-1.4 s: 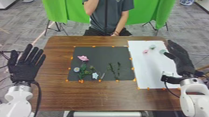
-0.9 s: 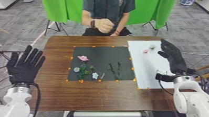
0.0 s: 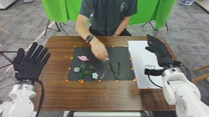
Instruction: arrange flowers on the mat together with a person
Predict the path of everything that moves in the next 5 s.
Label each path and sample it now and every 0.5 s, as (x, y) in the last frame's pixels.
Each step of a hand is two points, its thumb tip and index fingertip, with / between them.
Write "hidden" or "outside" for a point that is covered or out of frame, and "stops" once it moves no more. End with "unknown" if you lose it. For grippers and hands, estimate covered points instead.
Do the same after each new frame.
small pink flower: (106, 59) (104, 65) (103, 68) stops
teal flower: hidden hidden (163, 52) (163, 52) (162, 53) (156, 58) (133, 57) (114, 57) (115, 62) (115, 66) (116, 66)
left robot hand: (21, 49)/(35, 43) (21, 49)/(35, 42) (23, 49)/(36, 43) (27, 50)/(41, 44) (30, 50)/(44, 45) (31, 51)/(44, 45) (30, 51)/(44, 45) (30, 51)/(43, 45) (30, 52)/(43, 46) (29, 52)/(43, 47) (27, 53)/(40, 47)
right robot hand: (146, 48)/(147, 35) (151, 46)/(152, 33) (157, 47)/(159, 34) (161, 52)/(162, 42) (161, 58)/(158, 52) (156, 59)/(155, 55) (133, 59)/(131, 55) (116, 59)/(112, 55) (116, 64)/(111, 61) (119, 67)/(114, 63) (134, 61)/(131, 54)
human hand on the left: (104, 60)/(107, 58) (92, 37)/(94, 38) (87, 28)/(86, 31) (91, 35)/(87, 37) (90, 35)/(87, 37) (90, 35)/(87, 37) (90, 35)/(87, 37) (90, 35)/(87, 37) (90, 35)/(87, 37) (91, 35)/(88, 37) (95, 33)/(92, 36)

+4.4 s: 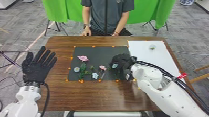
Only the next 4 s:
pale blue-green flower: (152, 47) (152, 47) (152, 47) (152, 47) (146, 50) (132, 60) (124, 69) stops
left robot hand: (30, 52)/(43, 47) (27, 53)/(41, 47) (24, 53)/(38, 47) (21, 53)/(35, 47) (21, 53)/(35, 47) (21, 53)/(35, 48) (21, 53)/(35, 48) (19, 53)/(34, 47) (18, 53)/(33, 47)
right robot hand: (117, 68)/(110, 65) (131, 62)/(128, 56) (145, 56)/(145, 47) (159, 51)/(163, 37) (161, 54)/(165, 40) (162, 57)/(166, 43) (163, 59)/(168, 45) (164, 58)/(170, 45) (166, 58)/(172, 45)
human hand on the left: (90, 35)/(87, 37) (94, 34)/(91, 36) (98, 32)/(96, 35) (102, 31)/(101, 34) (140, 49)/(145, 48) (129, 57)/(133, 57) (112, 57)/(115, 58) (101, 47)/(101, 49) (89, 38)/(87, 40)

